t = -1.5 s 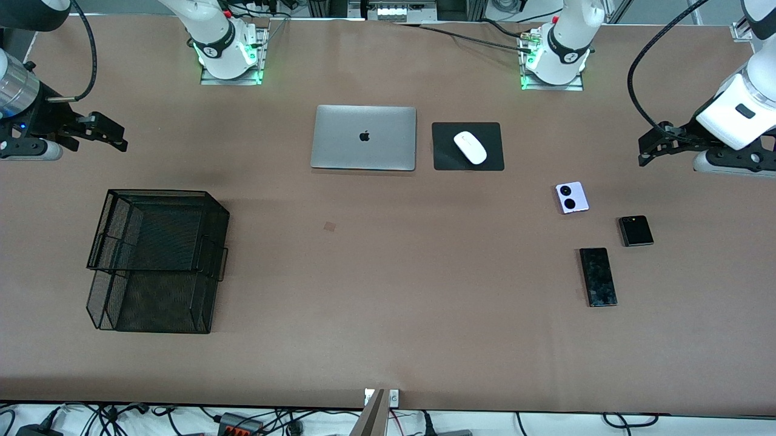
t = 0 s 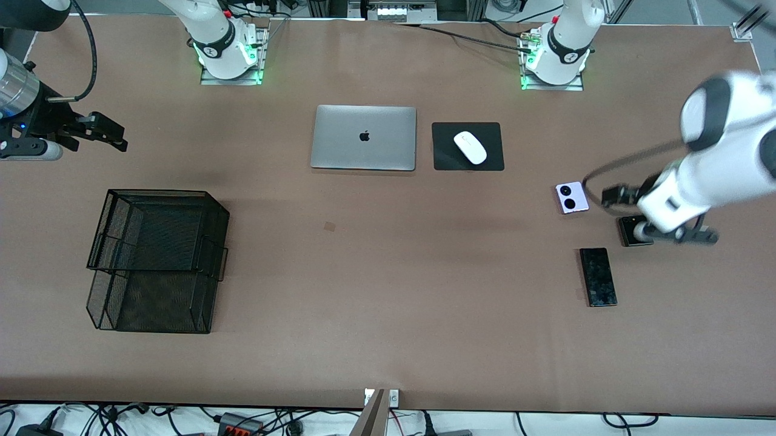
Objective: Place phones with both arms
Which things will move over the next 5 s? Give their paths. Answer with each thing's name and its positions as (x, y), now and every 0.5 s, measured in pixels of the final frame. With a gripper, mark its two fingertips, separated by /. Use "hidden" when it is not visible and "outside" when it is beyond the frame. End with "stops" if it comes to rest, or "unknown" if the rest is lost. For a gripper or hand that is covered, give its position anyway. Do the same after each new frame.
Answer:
long black smartphone: (598, 276) (598, 276) (598, 276) (589, 274) (528, 260) (466, 246) (405, 232) (390, 232) stops
robot's left gripper: (605, 202)/(646, 206) (594, 265)/(629, 266) (588, 274)/(621, 274) (581, 274)/(612, 275) (582, 277)/(608, 277) (512, 260)/(539, 263) (387, 227)/(414, 229) (372, 229)/(398, 230) (376, 235)/(408, 236) (479, 235)/(516, 236) (561, 225)/(597, 224)
robot's right gripper: (79, 148)/(123, 148) (78, 148)/(123, 148) (78, 148)/(123, 149) (78, 149)/(123, 149) (78, 149)/(123, 149) (79, 149)/(123, 149) (82, 152)/(126, 152) (96, 164)/(138, 164) (142, 187)/(183, 182) (216, 201)/(254, 189) (272, 221)/(306, 206)

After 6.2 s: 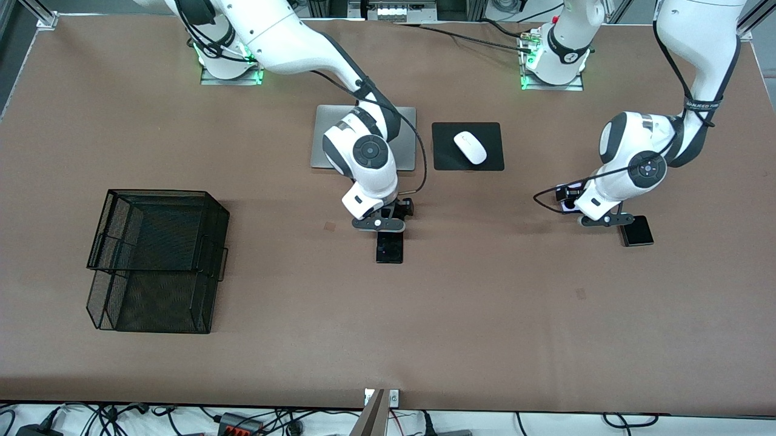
long black smartphone: (389, 235) (389, 235) (389, 235) (384, 240) (342, 241) (260, 231) (178, 221) (175, 225) stops
lilac folded phone: (572, 197) (572, 197) (572, 197) (577, 199) (583, 202) hidden hidden hidden (375, 217) stops
robot's left gripper: (561, 199)/(592, 197) (554, 199)/(585, 196) (555, 200)/(580, 198) (557, 203)/(584, 201) (559, 204)/(591, 204) (471, 212)/(502, 216) (373, 215)/(400, 220) (359, 215)/(388, 220) (385, 222)/(416, 227) (491, 232)/(527, 235) (582, 250)/(620, 248)
robot's right gripper: (370, 217)/(401, 218) (373, 221)/(404, 223) (375, 225)/(405, 226) (374, 231)/(399, 231) (332, 238)/(361, 241) (227, 236)/(260, 236) (161, 209)/(195, 209) (149, 207)/(180, 209) (155, 219)/(186, 220) (151, 227)/(188, 229) (194, 235)/(233, 230)

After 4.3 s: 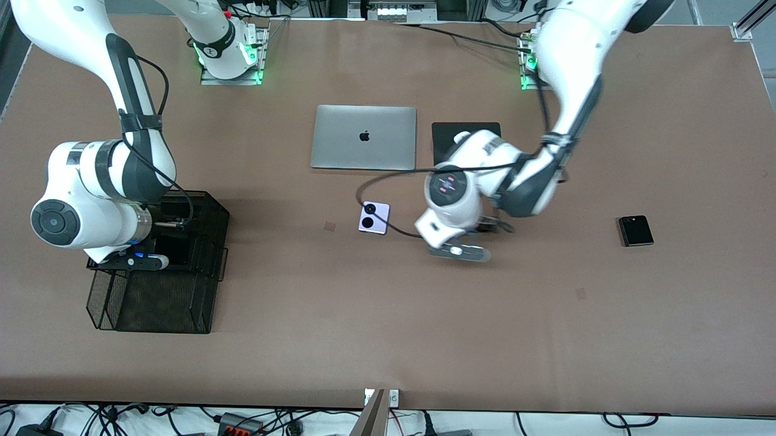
lilac folded phone: (375, 217) (375, 217) (375, 217) (375, 217) (375, 217) (375, 217) (375, 217) (372, 221) (343, 231) (234, 239) (155, 234)
small black folded phone: (635, 230) (635, 230) (635, 230) (635, 230) (635, 230) (635, 230) (635, 230) (635, 230) (635, 230) (622, 232) (555, 233)
robot's left gripper: (447, 228)/(482, 231) (547, 242)/(585, 241) (620, 254)/(656, 253) (623, 237)/(656, 237) (619, 234)/(651, 234) (618, 233)/(649, 233) (618, 233)/(650, 233) (620, 234)/(652, 233) (621, 233)/(647, 233) (614, 235)/(641, 236) (535, 236)/(563, 238)
robot's right gripper: (156, 222)/(192, 224) (157, 234)/(196, 234) (257, 237)/(294, 229) (332, 219)/(366, 220) (359, 212)/(390, 216) (360, 211)/(390, 216) (361, 213)/(391, 217) (365, 218)/(391, 222) (330, 231)/(359, 237) (205, 237)/(238, 239) (136, 230)/(169, 231)

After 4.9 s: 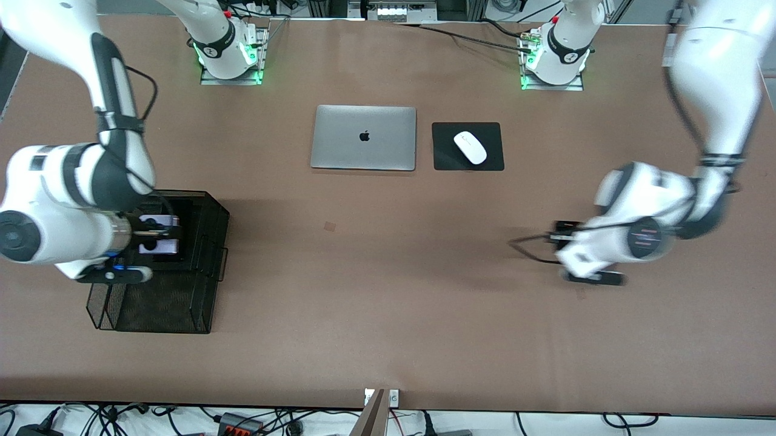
lilac folded phone: (158, 234) (139, 232) (133, 233) hidden hidden (135, 234) (135, 234) (135, 234) (135, 234) (135, 234) hidden
small black folded phone: (569, 235) (450, 222) (391, 214) (384, 212) (384, 212) (384, 212) (384, 212) (384, 212) (384, 212) (386, 216) (333, 235)
robot's left gripper: (551, 238)/(579, 240) (421, 220)/(448, 221) (371, 211)/(395, 212) (368, 214)/(398, 216) (440, 225)/(475, 228) (533, 229)/(574, 238) (609, 193)/(656, 205) (659, 168)/(709, 173) (653, 164)/(705, 170) (654, 162)/(705, 168) (650, 156)/(700, 162)
robot's right gripper: (143, 231)/(175, 232) (113, 225)/(144, 226) (116, 230)/(149, 232) (118, 237)/(157, 234) (189, 241)/(225, 232) (278, 242)/(311, 229) (352, 228)/(383, 219) (365, 220)/(395, 214) (369, 219)/(398, 214) (373, 220)/(398, 215) (328, 249)/(358, 249)

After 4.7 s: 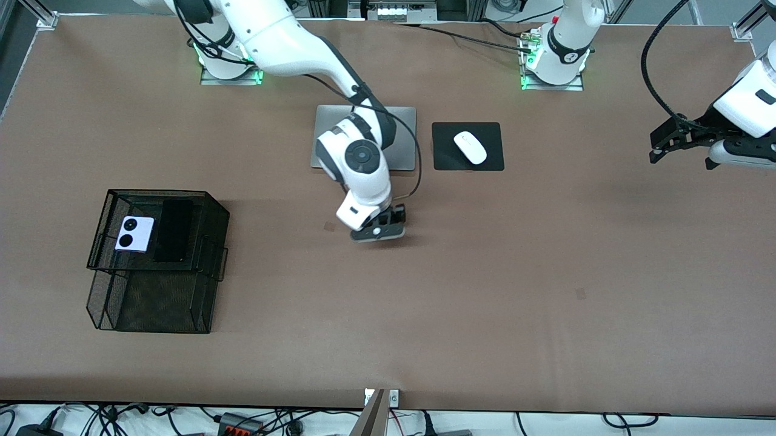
small black folded phone: (387, 218) (289, 249) (192, 280) (150, 289) (154, 292) stops
robot's right gripper: (365, 231)/(392, 228) (290, 256)/(322, 259) (174, 287)/(207, 291) (131, 291)/(164, 293) (134, 300)/(165, 302) (138, 295)/(170, 298) (103, 294)/(143, 297) (107, 247)/(149, 248) (94, 218)/(138, 221) (63, 209)/(107, 212) (64, 194)/(109, 196)

